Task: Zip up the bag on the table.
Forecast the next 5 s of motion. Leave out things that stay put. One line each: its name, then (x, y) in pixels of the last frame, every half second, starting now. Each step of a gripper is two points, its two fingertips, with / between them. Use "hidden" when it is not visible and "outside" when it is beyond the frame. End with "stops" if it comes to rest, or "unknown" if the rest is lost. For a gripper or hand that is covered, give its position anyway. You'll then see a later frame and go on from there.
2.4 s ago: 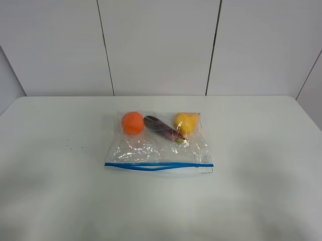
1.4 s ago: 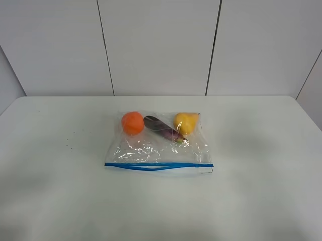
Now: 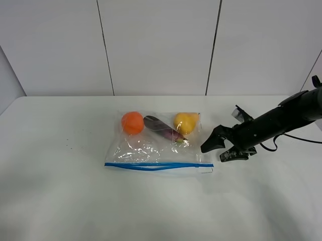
clear zip bag with blue zipper and produce: (159, 142) (159, 142) (159, 142) (159, 141) (158, 141) (157, 139) (155, 137) (153, 133) (151, 129) stops
right gripper: (202, 150)/(220, 159) (196, 147)/(213, 157) (192, 147)/(207, 159) (191, 148)/(201, 158) (193, 153)/(199, 158) (195, 155)/(197, 158) (193, 151)/(195, 154) (191, 143)/(193, 146) (190, 136)/(191, 139) stops

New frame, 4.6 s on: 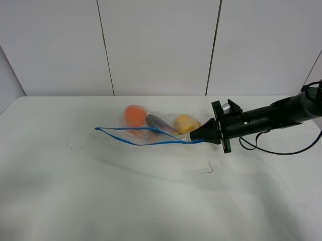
left gripper: outside outside outside (91, 116)/(68, 125) (139, 133)/(122, 130) (156, 137)/(147, 95) (178, 147)/(181, 109) (182, 155)/(184, 123) (183, 156)/(184, 127) (184, 152)/(185, 131) (184, 147)/(186, 137)

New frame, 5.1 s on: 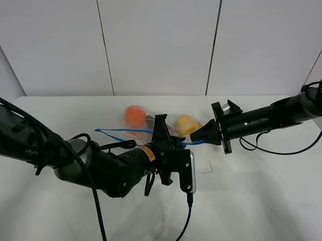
left gripper: (185, 145)/(186, 139) (187, 147)/(187, 141) (188, 148)/(188, 143) (182, 146)/(182, 142) (154, 140)/(154, 136) (117, 131)/(116, 127) (102, 127)/(101, 124) (95, 136)/(91, 123) (84, 140)/(65, 120) (77, 134)/(43, 119) (81, 120)/(52, 118)

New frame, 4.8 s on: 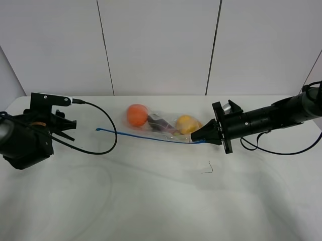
left gripper: (76, 124)/(43, 122) (92, 112)/(71, 110) (86, 110)/(65, 115) (64, 127)/(38, 131) (52, 138)/(25, 140) (44, 147)/(15, 148) (21, 186)/(4, 187) outside outside outside outside

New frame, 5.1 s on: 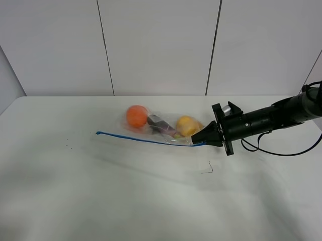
clear zip bag with blue zipper and produce: (152, 128) (152, 128) (152, 128) (154, 135) (155, 141) (156, 144) stops
right gripper: (192, 138)/(193, 141) (192, 138)/(193, 141) (192, 139)/(193, 142) (206, 126)/(218, 131) (220, 114)/(243, 120) (253, 104)/(287, 104) (270, 116)/(306, 115) (295, 174)/(321, 175) (309, 201)/(321, 202) outside outside

